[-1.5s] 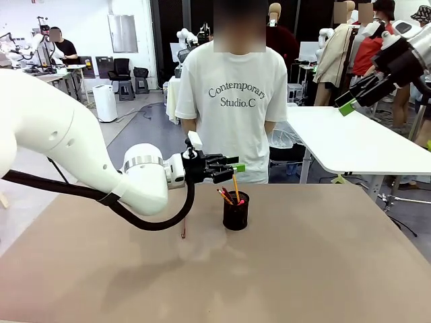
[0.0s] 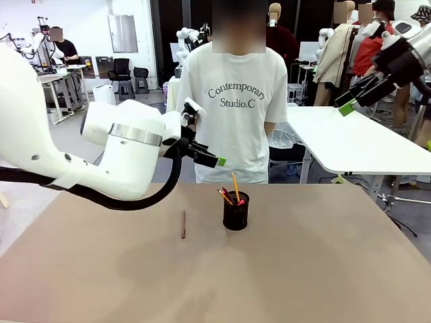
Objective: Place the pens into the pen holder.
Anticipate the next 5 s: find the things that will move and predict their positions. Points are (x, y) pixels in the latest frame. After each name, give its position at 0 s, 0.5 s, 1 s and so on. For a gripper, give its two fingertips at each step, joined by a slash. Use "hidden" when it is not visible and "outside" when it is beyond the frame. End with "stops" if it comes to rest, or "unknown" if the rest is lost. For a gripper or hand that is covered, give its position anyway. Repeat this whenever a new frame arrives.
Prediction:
robot's left gripper: (224, 162)/(209, 149) (190, 196)/(172, 183) (175, 191)/(153, 185) (190, 186)/(167, 181) (183, 195)/(159, 188) (188, 200)/(163, 192) (187, 205)/(162, 200) (190, 215)/(165, 212) (190, 221)/(165, 219) (190, 219)/(171, 218) (186, 217)/(180, 217)

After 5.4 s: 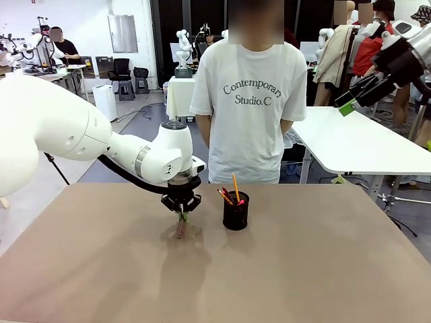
dark reddish pen: (182, 224) (191, 206) (203, 176) (211, 155) (211, 155) (214, 148) (220, 155) (231, 156) (240, 162) (240, 166) (240, 172)
robot's left gripper: (185, 218)/(182, 218) (196, 203)/(193, 203) (211, 167)/(209, 167) (218, 144)/(217, 144) (217, 143)/(216, 143) (219, 136)/(218, 136) (224, 146)/(224, 145) (233, 145)/(233, 143) (242, 155)/(242, 153) (242, 159)/(242, 157) (243, 164)/(242, 162)

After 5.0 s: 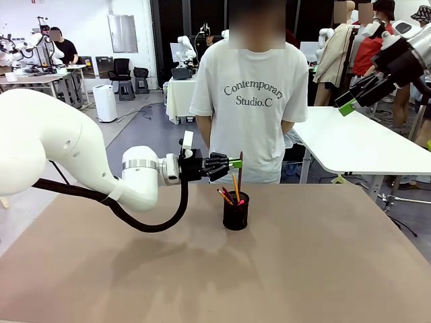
dark reddish pen: (240, 172) (239, 187) (239, 202) stops
robot's left gripper: (243, 164)/(242, 162) (244, 169)/(243, 162) (241, 172)/(240, 158) (237, 169)/(236, 154) (238, 170)/(237, 155) (232, 168)/(233, 154) (216, 156)/(219, 144) (193, 124)/(190, 116) (168, 110)/(163, 100) (148, 109)/(141, 97) (143, 112)/(136, 100)

